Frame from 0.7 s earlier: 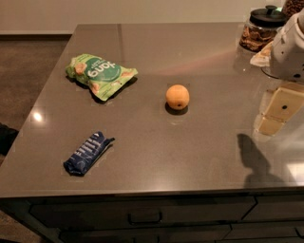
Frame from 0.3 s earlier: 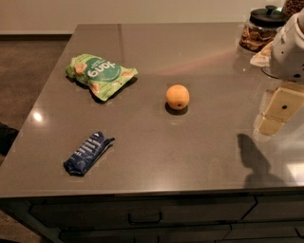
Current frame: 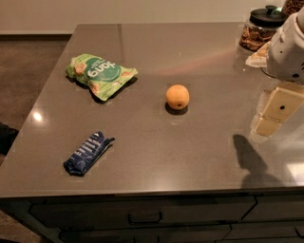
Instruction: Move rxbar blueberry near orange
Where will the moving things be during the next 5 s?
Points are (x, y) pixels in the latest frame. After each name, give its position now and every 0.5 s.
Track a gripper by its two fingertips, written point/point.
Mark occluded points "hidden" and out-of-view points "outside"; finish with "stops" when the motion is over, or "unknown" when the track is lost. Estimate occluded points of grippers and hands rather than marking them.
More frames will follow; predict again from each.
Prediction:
blue RXBAR snack bar: (88, 154) (88, 154) (88, 154) (88, 154) (88, 154) (88, 154) (88, 154) (88, 154) (89, 152) (96, 147) (122, 133)
robot gripper: (257, 140)/(247, 63) (230, 153)/(216, 74) (193, 163)/(176, 84) (155, 169)/(136, 93) (126, 172)/(105, 101) (111, 178)/(89, 111) (101, 180)/(82, 118) (95, 178)/(81, 125) (92, 167)/(83, 132) (96, 151)/(91, 134) (121, 131)/(116, 121)

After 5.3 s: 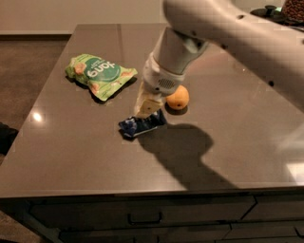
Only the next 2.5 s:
blue RXBAR snack bar: (143, 123) (166, 118) (180, 117) (189, 116) (194, 114) (198, 117)
robot gripper: (140, 117)/(136, 110) (165, 112)/(161, 105) (178, 110)/(174, 104) (187, 109)/(183, 103) (192, 108)/(189, 102) (198, 118)/(197, 89)

